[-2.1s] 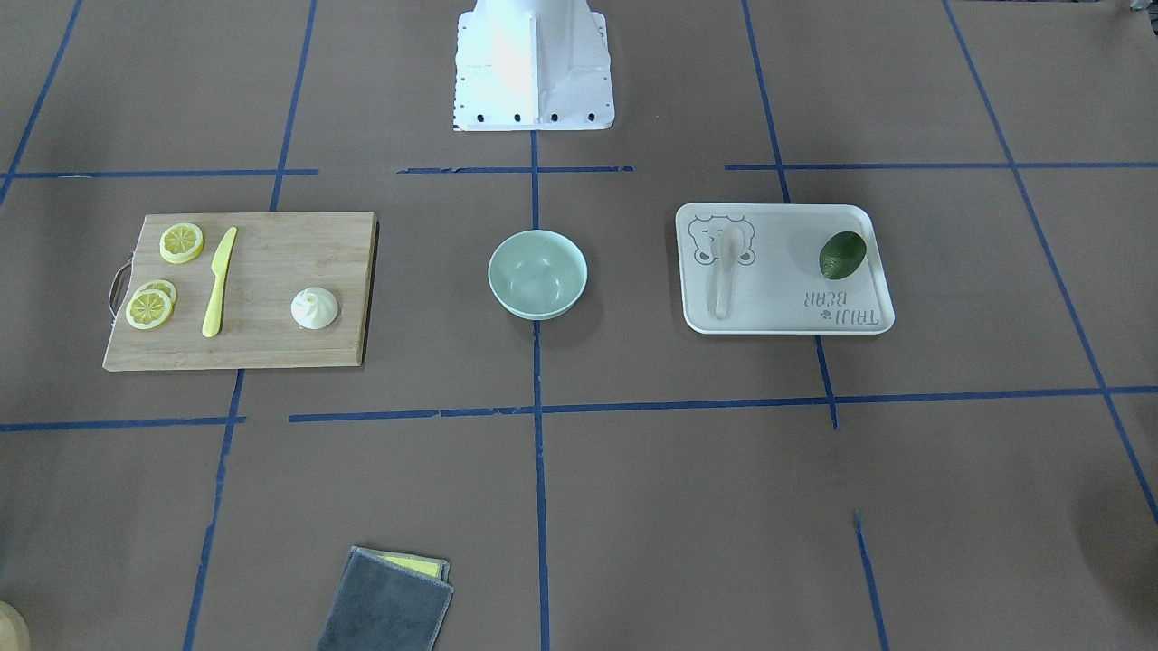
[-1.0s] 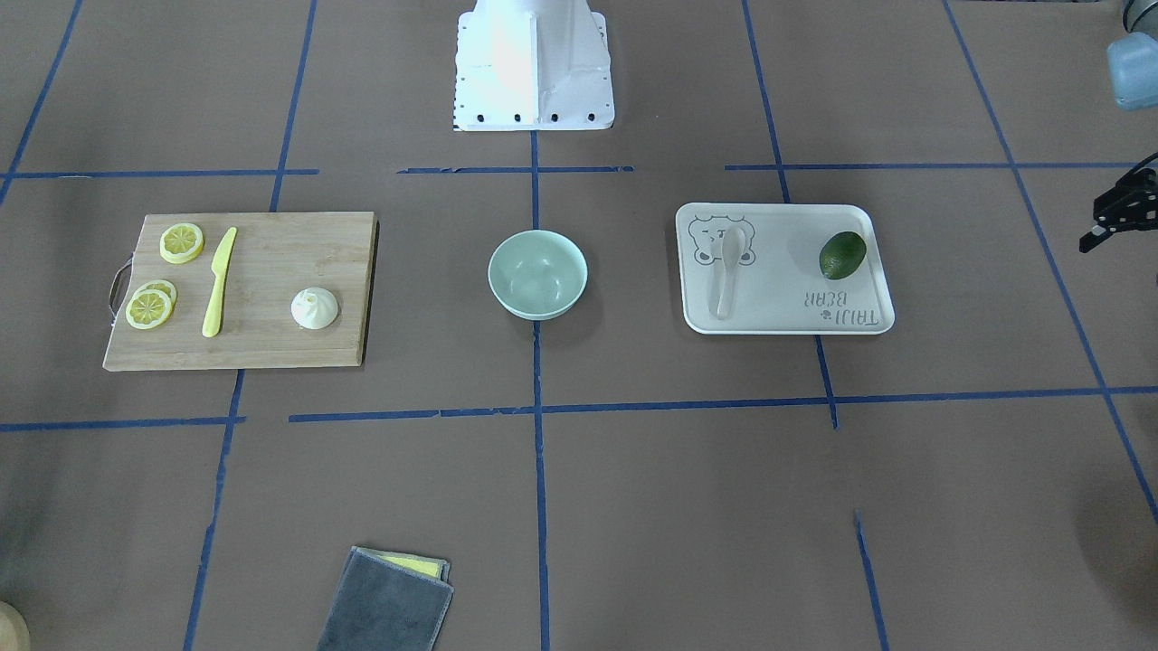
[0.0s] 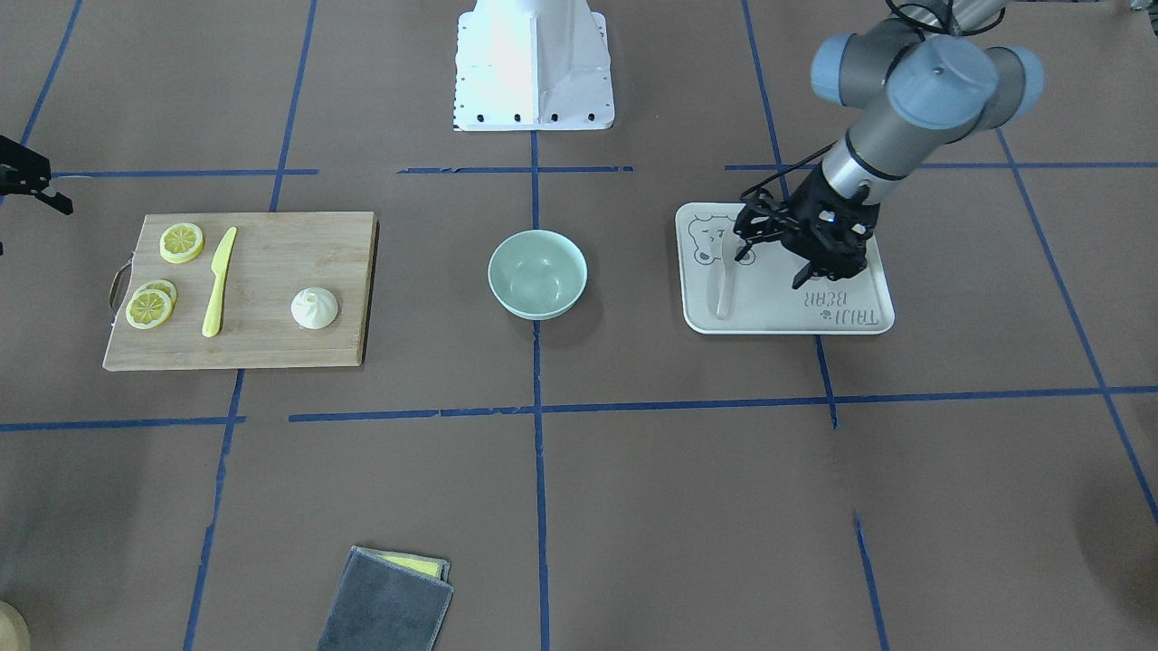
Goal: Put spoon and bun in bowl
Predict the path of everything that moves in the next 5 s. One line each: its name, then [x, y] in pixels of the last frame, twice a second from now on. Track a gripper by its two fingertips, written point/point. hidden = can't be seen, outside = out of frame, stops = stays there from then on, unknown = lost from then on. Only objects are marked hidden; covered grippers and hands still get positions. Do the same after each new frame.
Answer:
white spoon: [724, 269] [724, 269] [724, 269] [721, 269] [716, 268] [657, 271] [575, 275] [555, 285] [536, 295] stops
robot's left gripper: [800, 284]/[745, 257] [772, 300]/[721, 279] [750, 293]/[705, 275] [725, 283]/[703, 275] [721, 287]/[710, 283] [684, 290]/[673, 286] [579, 282]/[568, 278] [534, 287]/[521, 282] [580, 302]/[519, 281] [640, 289]/[577, 262] [645, 286]/[582, 259]
robot's right gripper: [67, 211]/[2, 250] [107, 211]/[43, 249] [129, 214]/[66, 247] [135, 214]/[73, 246] [143, 215]/[81, 247] [154, 220]/[92, 250] [211, 233]/[148, 256] [216, 234]/[153, 257] [252, 245]/[188, 262] [344, 272]/[281, 280] [338, 301]/[275, 306]

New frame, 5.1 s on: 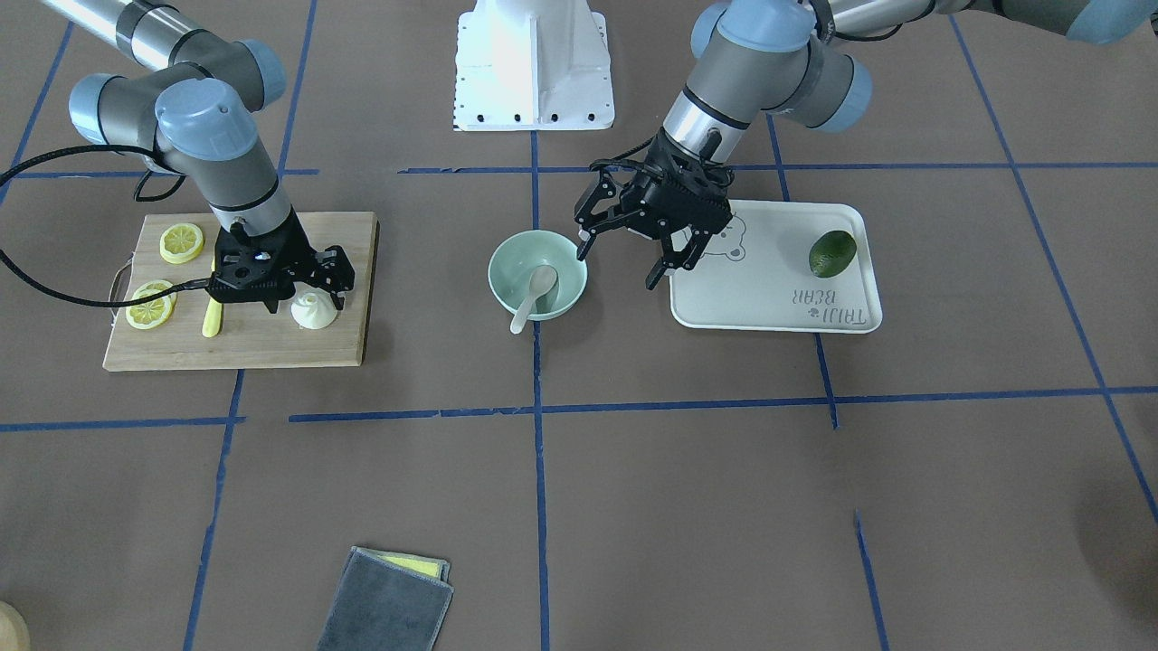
white bun: [315, 307] [324, 306] [354, 295] [433, 259] [512, 222] [520, 260] [523, 277] stops
robot's left gripper: [646, 286]/[582, 259] [647, 286]/[583, 260] [658, 275]/[594, 246] [738, 260]/[674, 228] [768, 264]/[702, 232] [771, 264]/[705, 233] [817, 267]/[751, 239] [991, 281]/[917, 253] outside/[1156, 245] outside outside
robot's right gripper: [337, 306]/[276, 309] [333, 313]/[299, 315] [355, 296]/[346, 297] [471, 236]/[455, 237] [520, 226]/[487, 230] [539, 223]/[476, 230] [482, 232]/[418, 237] [280, 256]/[208, 264] [57, 260]/outside outside outside

